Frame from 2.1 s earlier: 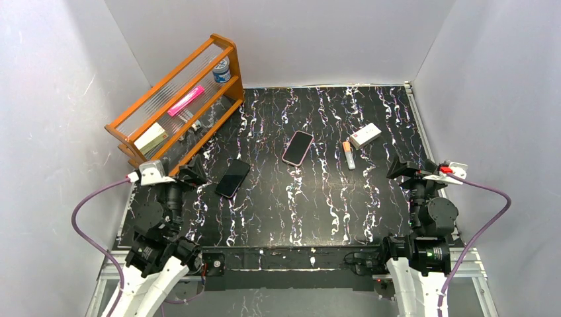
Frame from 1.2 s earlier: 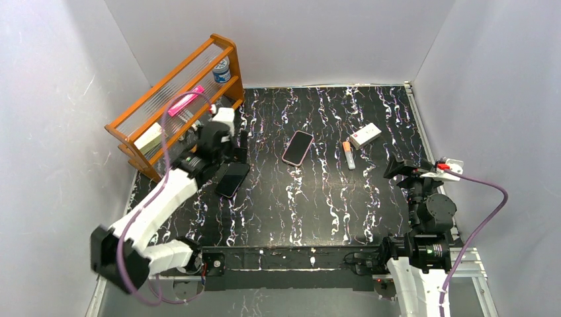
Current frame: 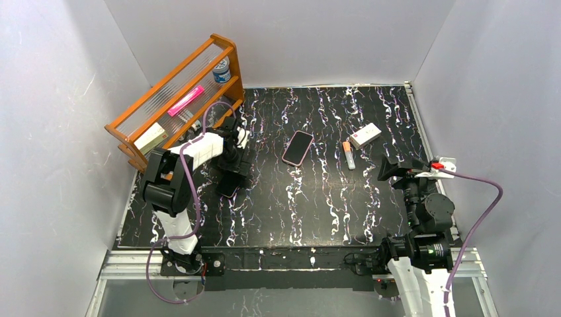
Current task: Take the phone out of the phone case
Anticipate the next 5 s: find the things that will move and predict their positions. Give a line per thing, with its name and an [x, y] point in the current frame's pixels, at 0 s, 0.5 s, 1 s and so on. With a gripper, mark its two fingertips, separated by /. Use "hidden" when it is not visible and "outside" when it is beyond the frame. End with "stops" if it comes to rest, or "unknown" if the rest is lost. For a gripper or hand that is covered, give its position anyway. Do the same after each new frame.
black smartphone: [232, 179] [235, 181] [253, 180] [269, 178] [273, 181] [276, 178] [288, 171] [301, 164] [293, 164] [288, 158] [285, 156]
black phone case: [232, 179] [235, 181] [253, 180] [269, 178] [273, 181] [276, 178] [288, 171] [301, 164] [293, 164] [288, 158] [285, 156]
robot's left gripper: [226, 173]/[247, 178] [234, 176]/[250, 179] [252, 175]/[266, 170] [267, 178]/[275, 166] [269, 181]/[274, 168] [271, 180]/[276, 167] [272, 170]/[280, 160] [268, 158]/[278, 155] [276, 154]/[282, 152] [286, 154]/[288, 153] [288, 150]/[288, 150]
robot's right gripper: [384, 154]/[412, 158] [361, 156]/[385, 155] [333, 176]/[349, 175] [295, 198]/[311, 196] [274, 181]/[289, 178] [278, 181]/[280, 180] [294, 172]/[296, 171] [307, 166]/[308, 166] [300, 166]/[300, 166] [295, 160]/[295, 160] [293, 157]/[293, 157]

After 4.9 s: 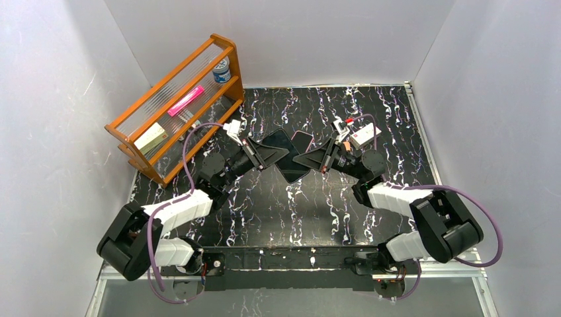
black smartphone: [286, 156] [281, 158] [269, 147] [269, 148] [269, 149] [268, 149] [266, 149] [263, 150] [266, 161] [270, 165] [273, 166]
black phone case: [286, 156] [281, 158] [269, 147] [269, 148] [269, 149] [268, 149] [266, 149] [263, 150] [266, 161] [270, 165] [273, 166]
robot's left gripper: [287, 151]/[288, 151] [282, 152]/[282, 151] [269, 141]/[269, 140] [268, 142]/[268, 142] [269, 143]/[268, 143] [268, 143]/[268, 142] [263, 143]/[262, 142] [268, 144]/[268, 143] [272, 161]/[272, 161] [276, 163]/[276, 163] [278, 163]/[278, 164]
robot's right gripper: [294, 157]/[293, 158] [292, 157]/[291, 157] [283, 172]/[284, 170] [280, 171]/[281, 169] [279, 170]/[279, 169] [275, 173]/[276, 171] [275, 183]/[276, 177] [283, 193]/[286, 179] [279, 191]/[279, 176] [277, 194]/[275, 186] [277, 193]/[277, 192]

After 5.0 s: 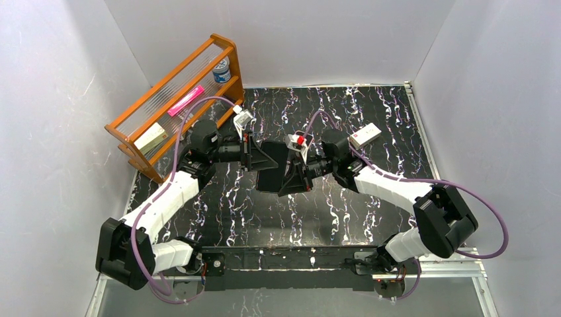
black smartphone: [273, 166] [272, 166] [272, 166] [274, 165] [272, 157] [271, 153] [270, 152] [273, 156] [276, 152] [283, 145] [291, 150]
black phone case: [273, 166] [272, 166] [272, 166] [274, 165] [272, 157] [271, 153] [270, 152] [273, 156] [276, 152] [283, 145] [291, 150]
robot's left gripper: [278, 163]/[278, 164] [279, 163]/[279, 164] [280, 162]/[280, 162] [279, 160]/[279, 161] [279, 153]/[279, 153] [278, 148]/[278, 148] [276, 146]/[276, 146] [281, 153]/[281, 153] [286, 155]/[286, 155] [277, 160]/[280, 155] [257, 152]/[271, 155]
robot's right gripper: [277, 193]/[277, 192] [276, 193]/[276, 192] [276, 189]/[275, 188] [280, 191]/[280, 187] [280, 184]/[280, 179] [280, 179]/[281, 176] [281, 176]/[282, 174] [281, 174]/[281, 170] [282, 169]/[282, 168] [288, 161]/[289, 160] [293, 165]/[294, 166]

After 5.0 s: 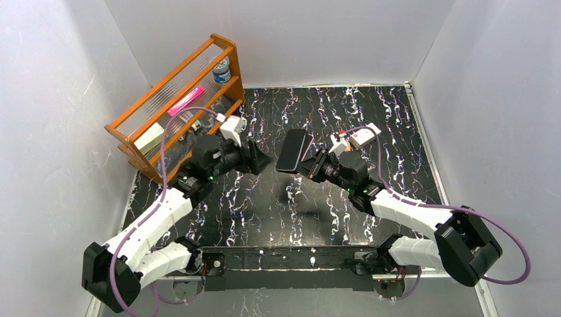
black smartphone: [292, 151] [290, 154] [289, 156] [288, 157] [288, 158] [286, 160] [285, 163] [282, 162] [277, 163] [275, 164] [264, 164]
black phone case: [292, 151] [290, 154] [289, 156] [288, 157] [288, 158] [287, 160] [287, 163] [285, 162] [286, 160] [293, 145] [314, 133]
robot's left gripper: [258, 154]/[272, 157] [268, 160]/[282, 175] [276, 160]/[286, 176] [279, 158]/[288, 172] [280, 161]/[288, 174] [281, 163]/[286, 174] [282, 171]/[282, 171] [277, 168]/[277, 169] [272, 170]/[272, 170] [270, 170]/[270, 170] [260, 168]/[260, 168]
robot's right gripper: [293, 165]/[294, 166] [292, 168]/[293, 169] [290, 169]/[291, 171] [290, 170]/[291, 171] [289, 171]/[290, 172] [287, 173]/[288, 175] [285, 173]/[287, 174] [283, 172]/[284, 174] [280, 177]/[282, 179] [292, 158]/[293, 159] [313, 144]/[314, 145]

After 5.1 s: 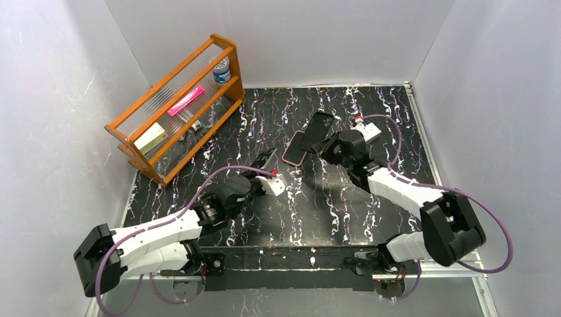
black smartphone: [262, 164] [249, 166] stops
black phone case: [317, 131] [310, 151] [313, 159] [323, 164] [327, 171] stops
phone in pink case: [297, 148] [297, 148] [297, 148] [297, 148] [297, 148] [297, 148] [297, 148] [297, 148] [298, 148] [297, 151] [292, 160]
robot's left gripper: [259, 168]/[259, 168] [249, 165]/[249, 165] [249, 167]/[251, 171] [245, 166]/[252, 179] [238, 151]/[258, 167] [235, 142]/[260, 152] [259, 146]/[282, 153] [277, 151]/[299, 157] [289, 147]/[309, 154] [293, 146]/[308, 152] [285, 160]/[301, 162]
robot's right gripper: [314, 146]/[316, 148] [313, 165]/[315, 166] [317, 172]/[319, 172] [326, 176]/[328, 177] [331, 181]/[334, 182] [327, 180]/[347, 187] [352, 151]/[373, 161] [364, 157]/[387, 165] [359, 161]/[382, 167] [347, 168]/[367, 170] [327, 174]/[341, 177]

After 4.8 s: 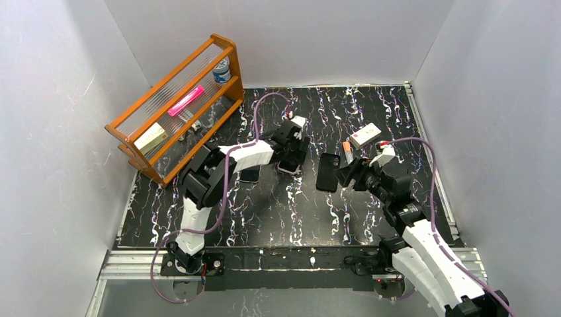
phone in pink case: [294, 156] [290, 166] [293, 161] [291, 157] [295, 155] [295, 155] [290, 155] [286, 152] [275, 146] [273, 143] [271, 142]
robot's left gripper: [288, 154]/[303, 158] [285, 166]/[301, 163] [288, 163]/[301, 157] [285, 160]/[298, 154] [276, 146]/[291, 143] [279, 149]/[288, 149] [290, 150]/[291, 150] [286, 145]/[287, 145] [271, 141]/[271, 140] [269, 138]/[269, 137] [268, 137]/[268, 137]
robot's right gripper: [334, 171]/[349, 172] [306, 185]/[320, 186] [292, 171]/[305, 172] [291, 166]/[292, 166] [296, 163]/[298, 163] [301, 162]/[302, 162] [296, 164]/[296, 164] [294, 163]/[294, 161] [287, 172]/[288, 168] [281, 170]/[283, 167] [280, 166]/[281, 165]

